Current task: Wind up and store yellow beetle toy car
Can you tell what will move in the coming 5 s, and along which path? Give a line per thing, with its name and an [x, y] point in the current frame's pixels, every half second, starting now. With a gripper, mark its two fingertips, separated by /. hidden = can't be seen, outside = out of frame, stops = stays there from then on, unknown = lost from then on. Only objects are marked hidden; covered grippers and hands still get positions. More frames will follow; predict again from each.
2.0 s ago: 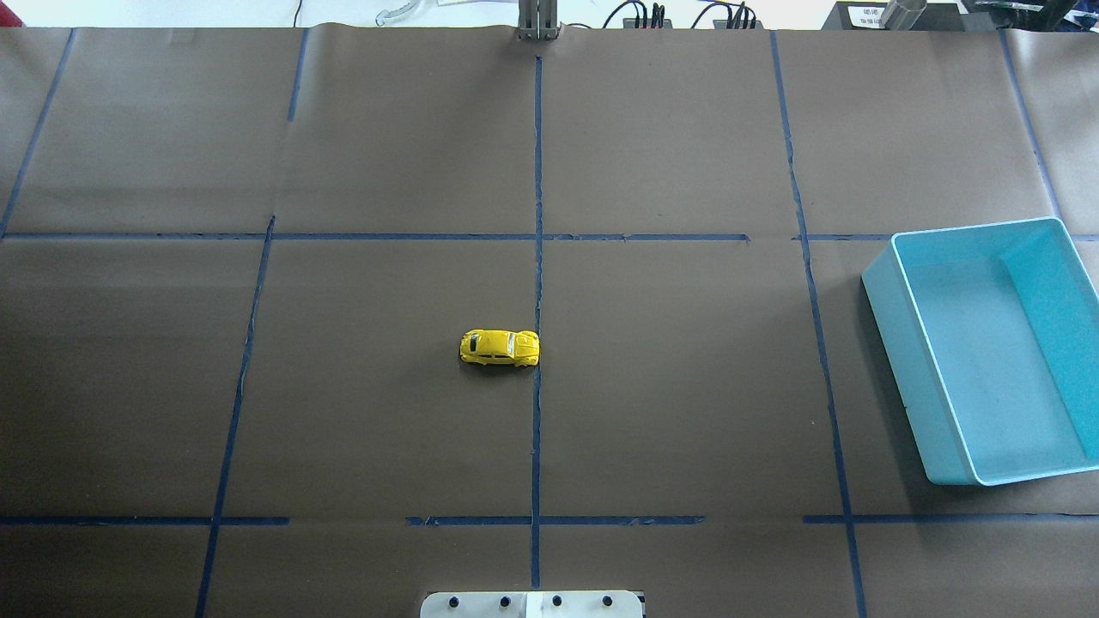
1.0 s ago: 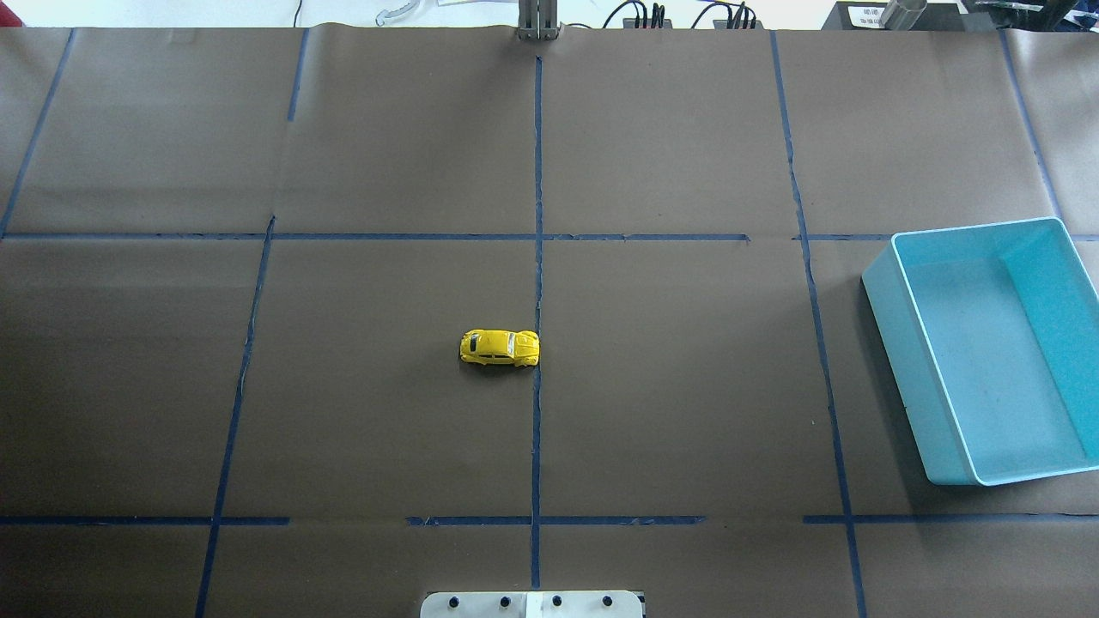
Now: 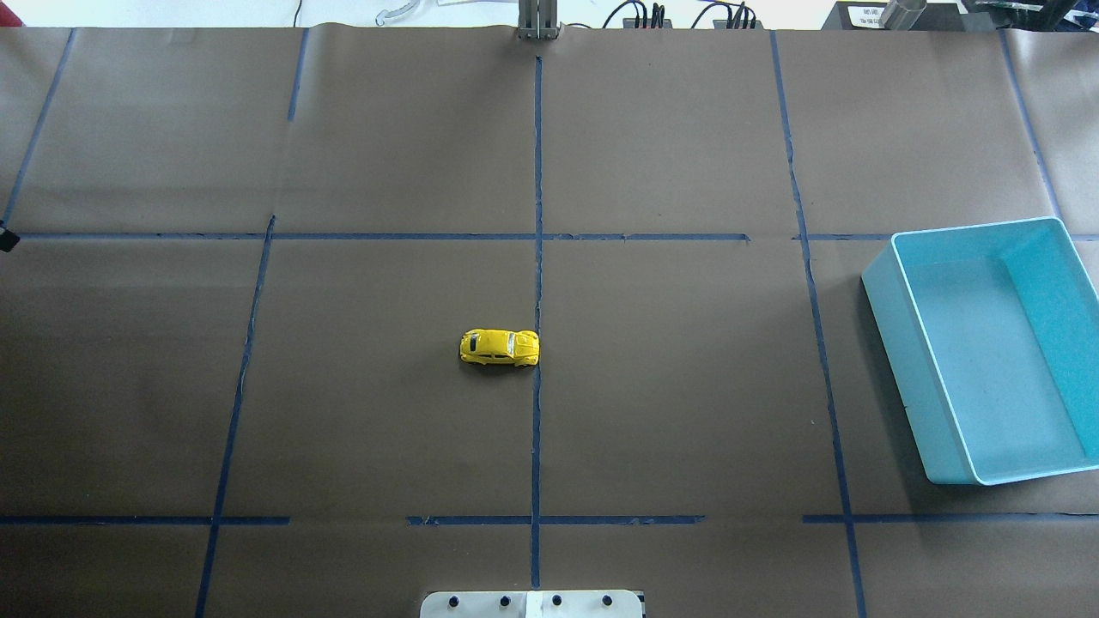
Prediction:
robot's left gripper: [49, 220]/[91, 251] [226, 236]/[253, 279] [372, 279]/[391, 333] [512, 289]/[531, 346] [578, 297]/[592, 357] [563, 302]/[562, 365] [531, 315]/[529, 377] [533, 312]/[530, 375] [525, 322]/[520, 383] [522, 328]/[516, 388] [524, 330]/[519, 377]

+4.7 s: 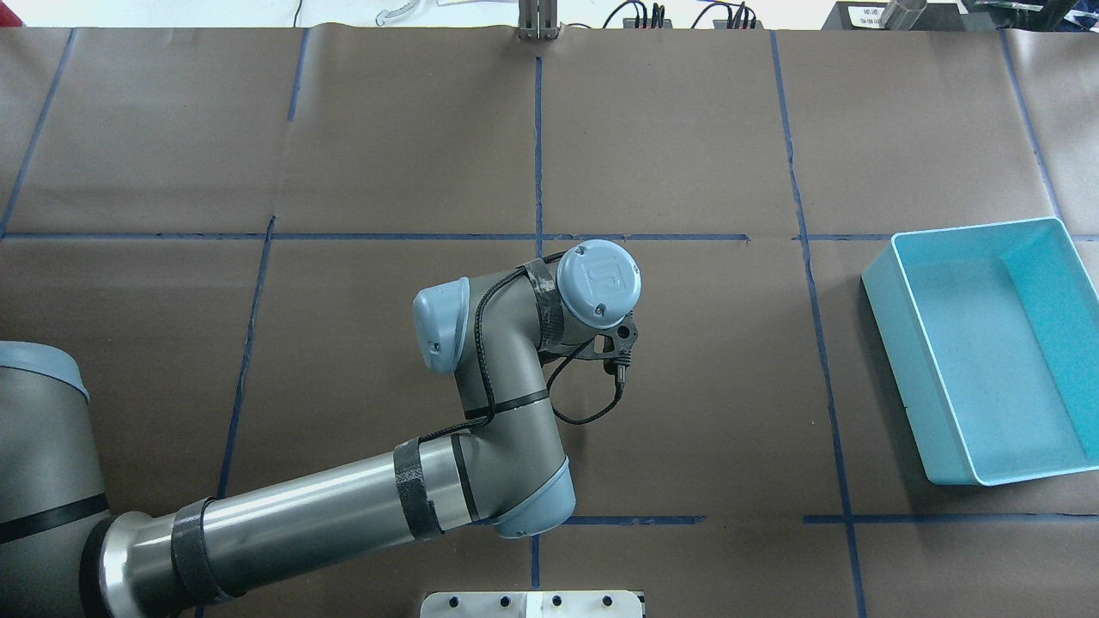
robot's left gripper: [523, 328]/[517, 387] [523, 333]/[519, 367] [528, 310]/[525, 343] [555, 295]/[554, 329] [568, 295]/[567, 329] [559, 301]/[558, 334] [561, 301]/[560, 333] [565, 301]/[564, 334] [564, 301]/[563, 334] [560, 301]/[559, 334] [554, 302]/[553, 335]

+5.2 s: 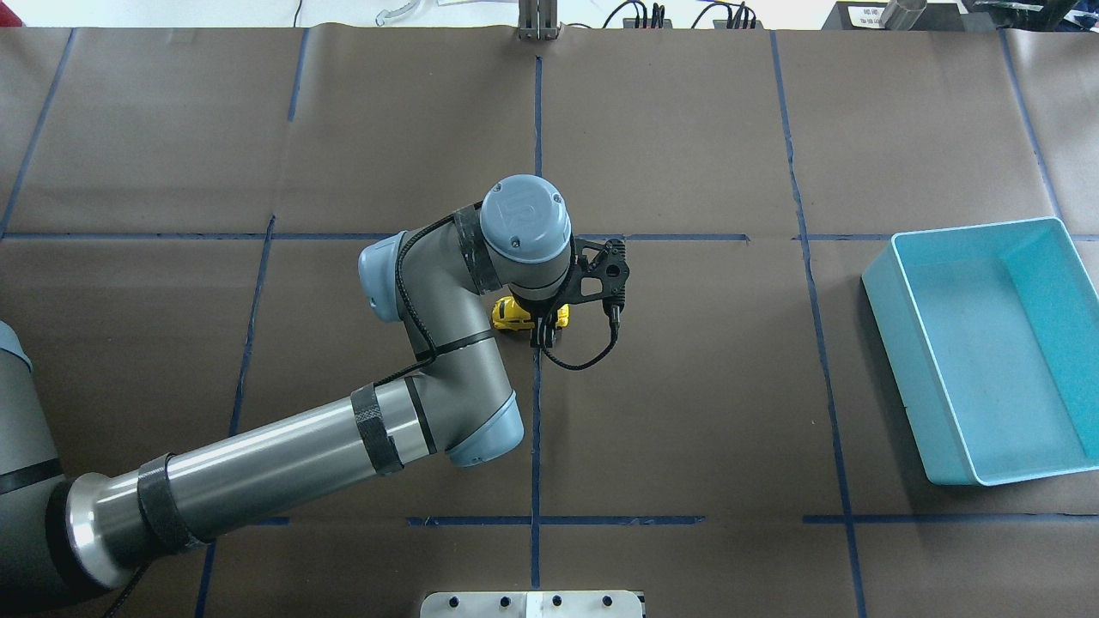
yellow beetle toy car: [531, 314] [519, 316] [502, 317] [483, 319] [465, 324] [464, 328] [504, 330] [717, 336] [831, 341] stops
robot's left gripper: [551, 303]/[549, 335] [537, 305]/[535, 337] [525, 305]/[524, 337] [509, 309]/[507, 341] [489, 316]/[486, 348] [485, 318]/[483, 350] [489, 305]/[484, 362] [488, 302]/[483, 360] [488, 297]/[483, 356] [468, 279]/[465, 338] [415, 243]/[420, 300]

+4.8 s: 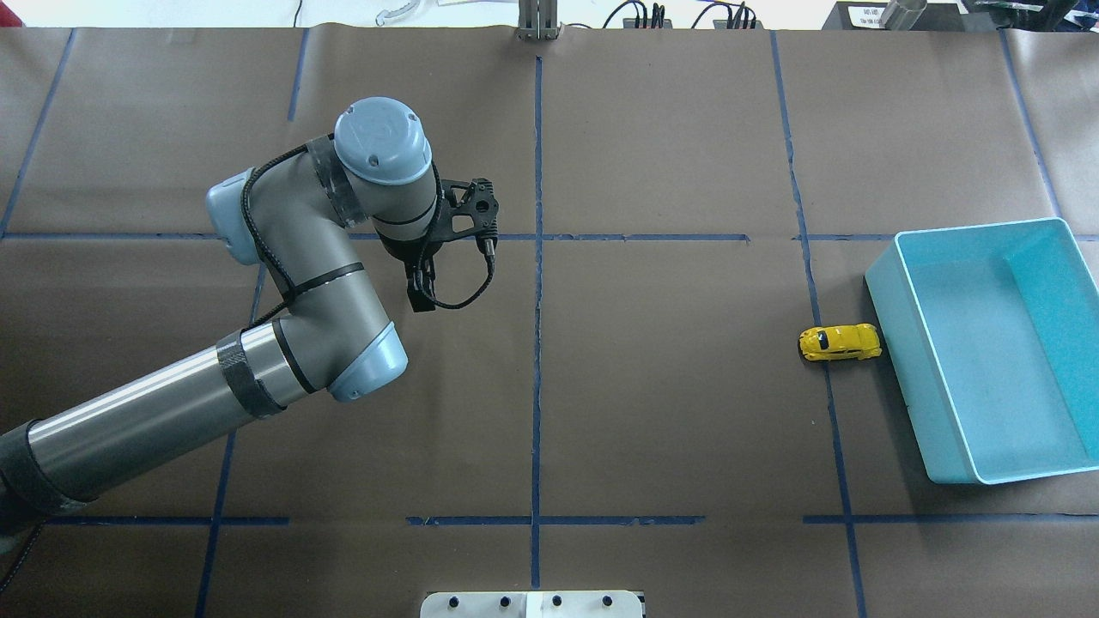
robot's left gripper: [433, 251]/[436, 309] [370, 231]/[379, 288] [266, 219]/[280, 276] [91, 224]/[116, 280] outside outside outside outside stops
robot's right gripper: outside outside outside [1053, 208]/outside [949, 252]/[999, 207] [896, 317]/[933, 261] [876, 344]/[879, 277] [852, 344]/[847, 281] [854, 355]/[846, 292] [850, 367]/[841, 306] [845, 355]/[839, 316]

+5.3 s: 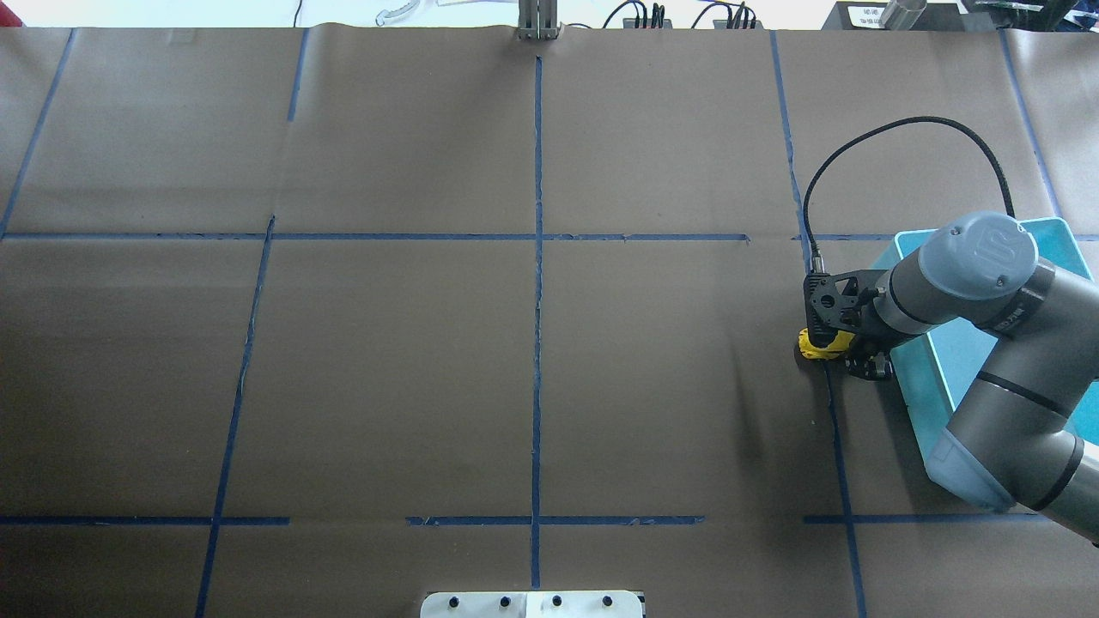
yellow beetle toy car: [838, 342] [847, 326] [969, 320] [1021, 328] [1015, 340] [1002, 347] [988, 354] [979, 359] stops
robot's right gripper: [843, 347]/[839, 316] [875, 328]/[872, 293] [1008, 324]/[997, 287] [1043, 332]/[1032, 299] [1025, 348]/[1015, 317] [1001, 361]/[991, 331] [993, 364]/[981, 328] [996, 368]/[975, 305] [1035, 340]/[1021, 274] outside outside

